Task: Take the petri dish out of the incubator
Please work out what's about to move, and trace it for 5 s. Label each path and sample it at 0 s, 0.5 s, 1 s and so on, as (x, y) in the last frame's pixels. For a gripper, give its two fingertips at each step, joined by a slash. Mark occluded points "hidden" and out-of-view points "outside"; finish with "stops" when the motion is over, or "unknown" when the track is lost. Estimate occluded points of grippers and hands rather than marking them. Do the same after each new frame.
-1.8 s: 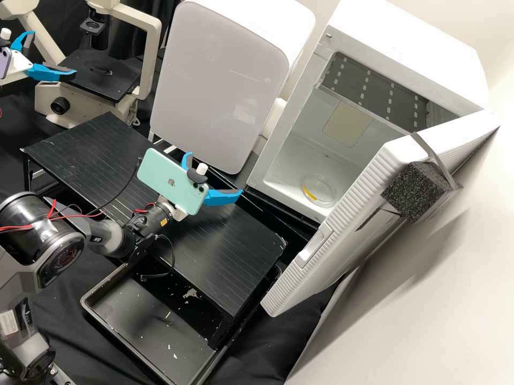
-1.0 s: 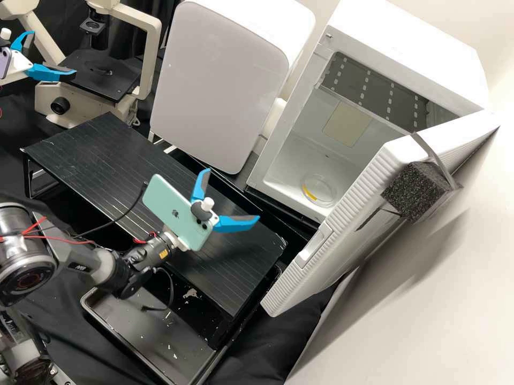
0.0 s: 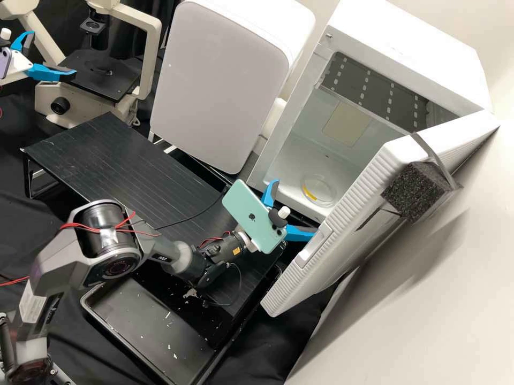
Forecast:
robot's right gripper: (319, 232)/(278, 181) (328, 231)/(285, 182) (333, 215)/(288, 169) (336, 222)/(293, 176) (342, 220)/(299, 175) (344, 220)/(300, 175) (343, 214)/(298, 172) (341, 211)/(295, 172) (333, 201)/(304, 176) stops

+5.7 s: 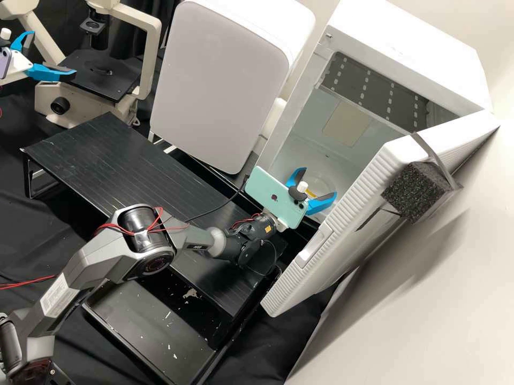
petri dish with yellow tape: (319, 187) (318, 193) (318, 193) (318, 193) (296, 193) (231, 194) (188, 190) (217, 205) (264, 209) (289, 195) (315, 182)
clear petri dish lid: (318, 190) (316, 196) (314, 200) stops
robot's right gripper: (333, 201)/(304, 176) (334, 204)/(304, 178) (338, 205)/(307, 176) (337, 205)/(306, 176) (313, 206)/(281, 177) (255, 205)/(220, 178) (194, 193)/(153, 177) (222, 207)/(184, 187) (302, 237)/(273, 203) (329, 207)/(300, 175) (337, 192)/(307, 162)

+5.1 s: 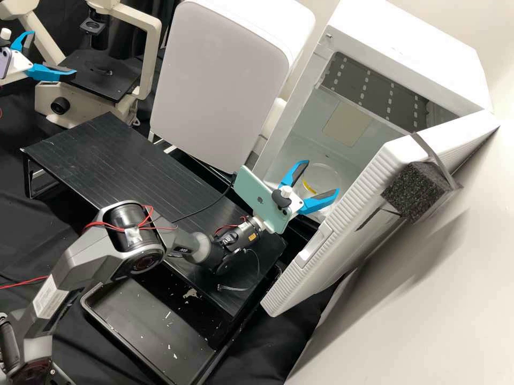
petri dish with yellow tape: (320, 180) (320, 185) (320, 189) (319, 192) (317, 196) stops
robot's right gripper: (337, 192)/(307, 163) (336, 198)/(306, 170) (336, 202)/(307, 175) (342, 211)/(297, 169) (338, 216)/(293, 173) (340, 217)/(295, 173) (345, 203)/(297, 158) (326, 229)/(282, 180) (321, 232)/(278, 182) (324, 229)/(282, 180) (332, 218)/(289, 171)

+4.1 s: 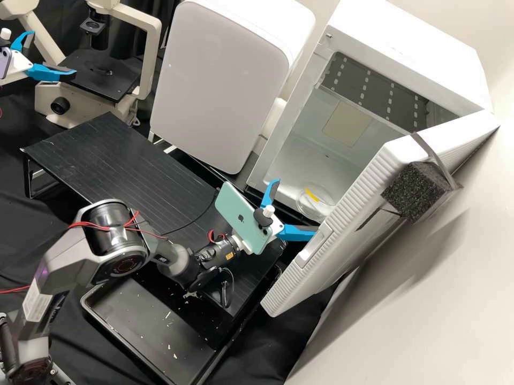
robot's right gripper: (322, 231)/(279, 182) (325, 226)/(282, 178) (334, 217)/(291, 170) (338, 213)/(296, 168) (343, 213)/(301, 167) (339, 227)/(298, 177) (319, 237)/(279, 183) (311, 236)/(271, 185) (323, 220)/(279, 175) (336, 219)/(292, 173) (339, 220)/(296, 175)

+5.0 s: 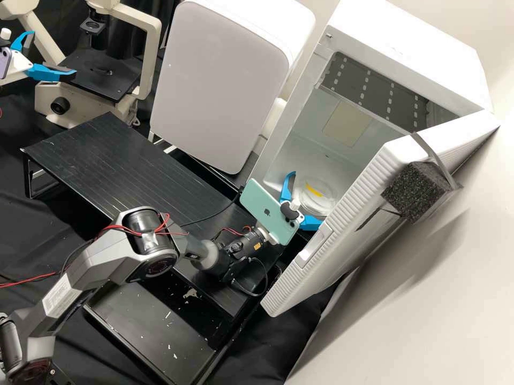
petri dish with yellow tape: (318, 197) (318, 197) (319, 197) (320, 199) (321, 199) (323, 206) (325, 209) stops
clear petri dish lid: (316, 201) (316, 201) (317, 200) (318, 198) (319, 197) (319, 206) (298, 210) (245, 205) (222, 212) (215, 211) (207, 210)
robot's right gripper: (339, 220)/(296, 175) (346, 218)/(300, 174) (340, 205)/(311, 178) (343, 206)/(313, 179) (344, 207)/(314, 180) (345, 219)/(317, 190) (337, 223)/(308, 189) (271, 213)/(239, 183) (248, 220)/(216, 189) (223, 210)/(188, 184) (214, 206)/(177, 182)

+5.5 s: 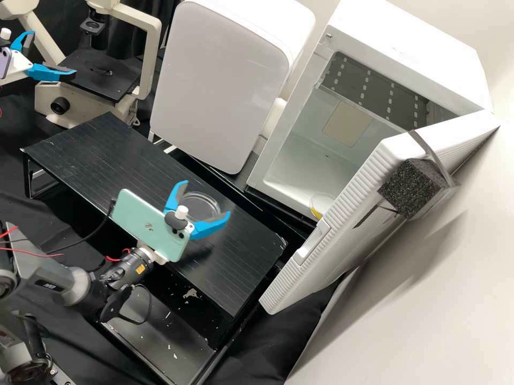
clear petri dish lid: (199, 209) (217, 211) (236, 213) (254, 215) (221, 206) (188, 197) (161, 189) stops
robot's right gripper: (226, 214)/(191, 187) (295, 244)/(273, 204) (310, 220)/(286, 185) (279, 230)/(255, 191) (202, 188)/(163, 165) (181, 184)/(142, 170) (197, 193)/(135, 170) (209, 197)/(147, 167) (300, 253)/(258, 200) (335, 246)/(293, 190) (339, 219)/(294, 170)

